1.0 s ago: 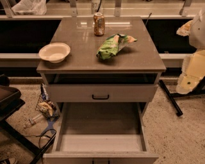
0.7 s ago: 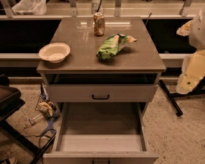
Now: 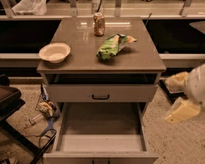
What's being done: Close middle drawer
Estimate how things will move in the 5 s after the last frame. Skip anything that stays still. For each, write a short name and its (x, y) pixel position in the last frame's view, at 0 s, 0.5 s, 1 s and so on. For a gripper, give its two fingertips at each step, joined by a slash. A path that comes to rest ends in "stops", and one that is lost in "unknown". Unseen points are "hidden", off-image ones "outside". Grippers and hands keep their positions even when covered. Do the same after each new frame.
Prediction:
grey drawer with black handle: (101, 135) (101, 135) (101, 135) (101, 135) (101, 135) (101, 135) (101, 135) (101, 135) (101, 135) (101, 134) (101, 130)
robot gripper: (166, 82)/(165, 119) (157, 109)/(156, 130) (147, 136)/(147, 141) (145, 139)/(145, 143) (140, 152)/(140, 155) (136, 162)/(136, 163) (132, 163)/(132, 163) (129, 163)/(129, 163) (123, 163)/(124, 163) (118, 160)/(118, 162) (115, 154)/(115, 157)

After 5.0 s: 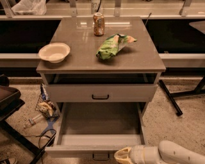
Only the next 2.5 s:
grey drawer with black handle: (101, 130) (101, 125) (101, 123) (101, 120) (101, 117) (101, 114)
robot gripper: (115, 154)/(115, 157) (111, 148)/(111, 151) (109, 145)/(109, 147) (110, 141)/(110, 144) (111, 136)/(112, 139) (113, 128)/(113, 131)

